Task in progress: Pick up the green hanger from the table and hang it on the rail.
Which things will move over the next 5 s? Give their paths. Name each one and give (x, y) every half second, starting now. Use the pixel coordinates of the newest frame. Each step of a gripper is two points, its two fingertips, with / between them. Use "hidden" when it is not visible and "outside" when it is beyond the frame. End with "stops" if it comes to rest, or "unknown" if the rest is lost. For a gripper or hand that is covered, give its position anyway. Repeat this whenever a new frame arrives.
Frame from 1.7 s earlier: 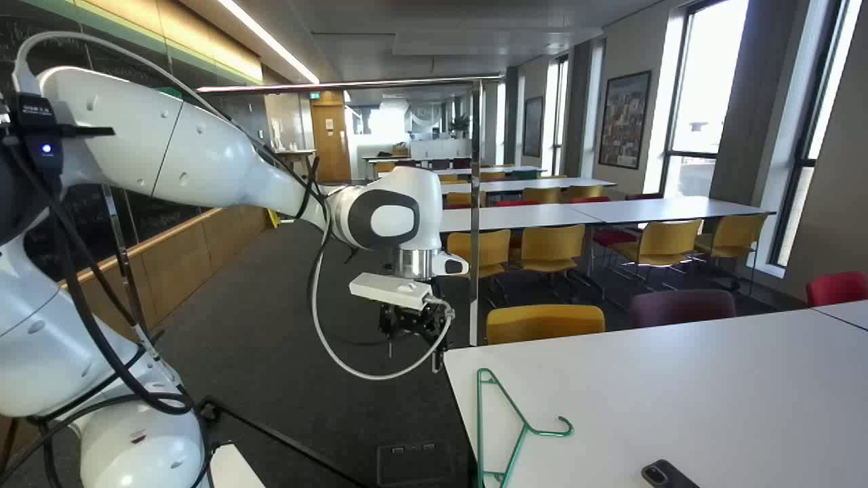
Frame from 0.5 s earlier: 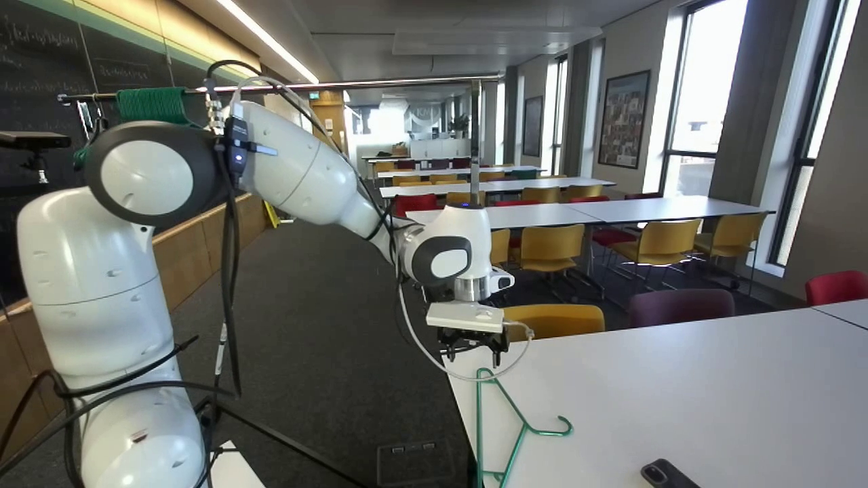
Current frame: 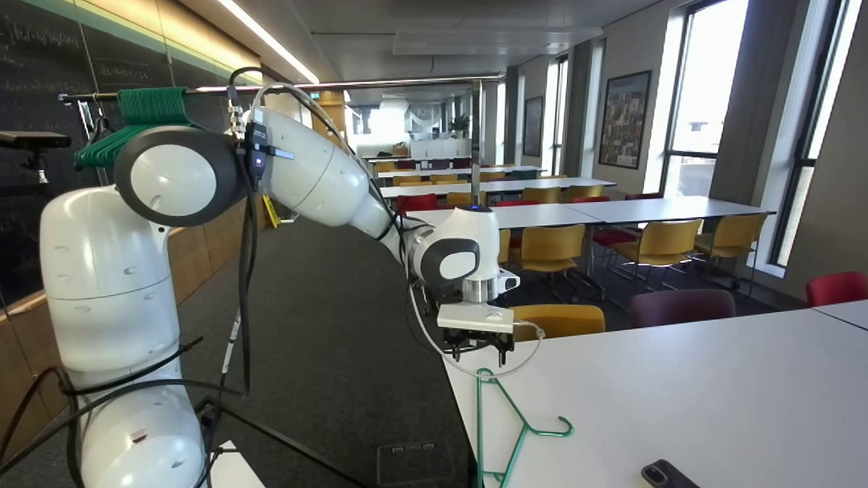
gripper: (501, 364)/(461, 360) (500, 367)/(461, 363) (501, 402)/(464, 396) (500, 408)/(464, 402) (500, 412)/(464, 406) (502, 410)/(467, 406) (496, 407)/(462, 406) (489, 415)/(455, 413) (491, 420)/(458, 417) (489, 428)/(470, 426) (482, 427)/(482, 427)

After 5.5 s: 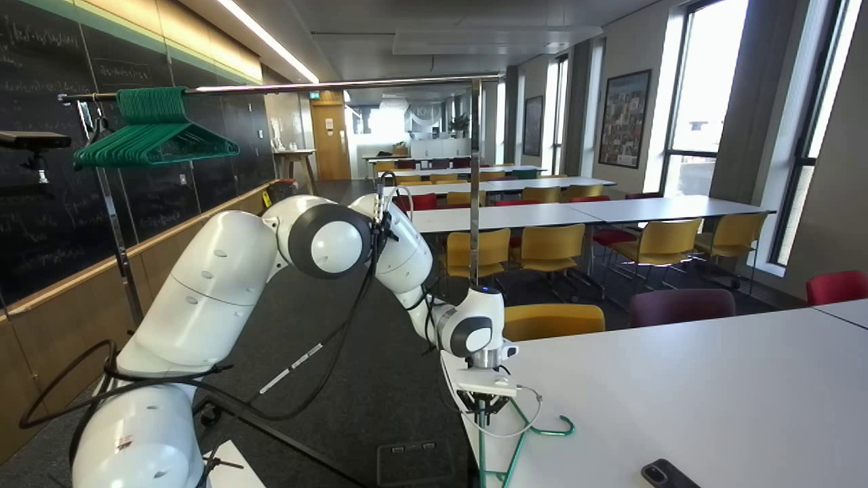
green plastic hanger: (514, 432) (514, 432) (514, 432) (514, 435) (517, 427) (516, 374) (497, 325) (478, 287) (466, 250) (450, 209) (438, 185)
gripper: (486, 425)/(480, 424) (494, 425)/(471, 422) (490, 430)/(471, 427) (483, 429)/(479, 429) (486, 426)/(482, 425) (492, 382)/(489, 383) (475, 333)/(472, 335) (460, 314)/(458, 316) (458, 278)/(456, 280) (442, 234)/(441, 237) (434, 205)/(434, 209)

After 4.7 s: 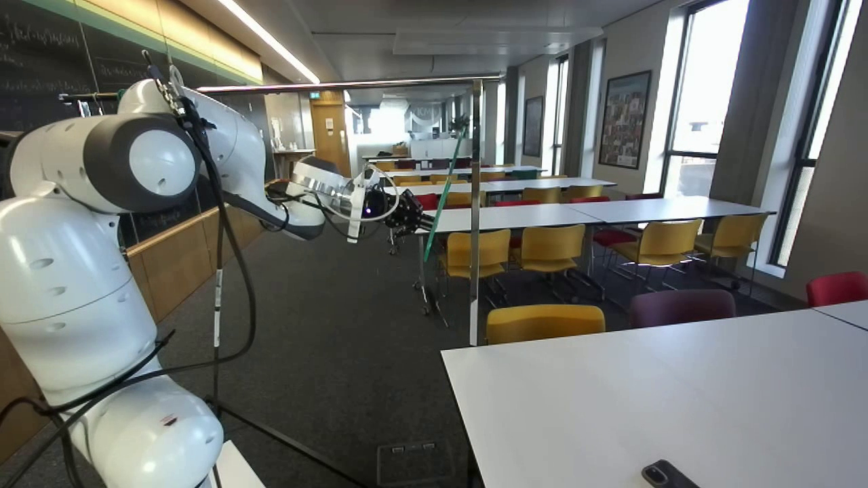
green plastic hanger: (443, 195) (435, 180) (435, 180) (442, 143) (440, 102) (441, 105) (444, 114) (446, 123) stops
gripper: (438, 223)/(437, 227) (434, 205)/(434, 208) (434, 205)/(434, 208) (443, 175)/(442, 178) (446, 123)/(446, 127) (449, 120)/(449, 123) (448, 124)/(447, 127) (446, 133)/(445, 136) (443, 136)/(442, 139) (441, 138)/(441, 141) (440, 134)/(438, 153)

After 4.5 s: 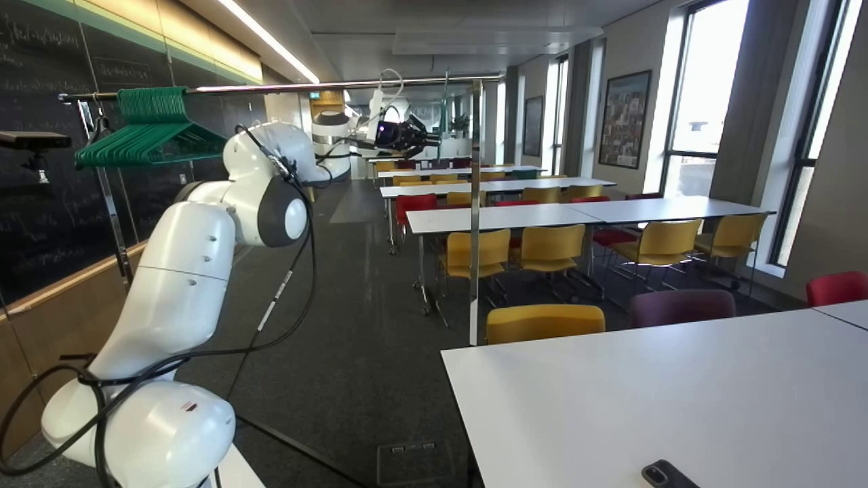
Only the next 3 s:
gripper: (441, 138)/(441, 141) (441, 135)/(438, 153) (424, 124)/(420, 154) (394, 135)/(383, 161) (378, 168)/(358, 183) (369, 221)/(344, 221) (349, 250)/(324, 245)

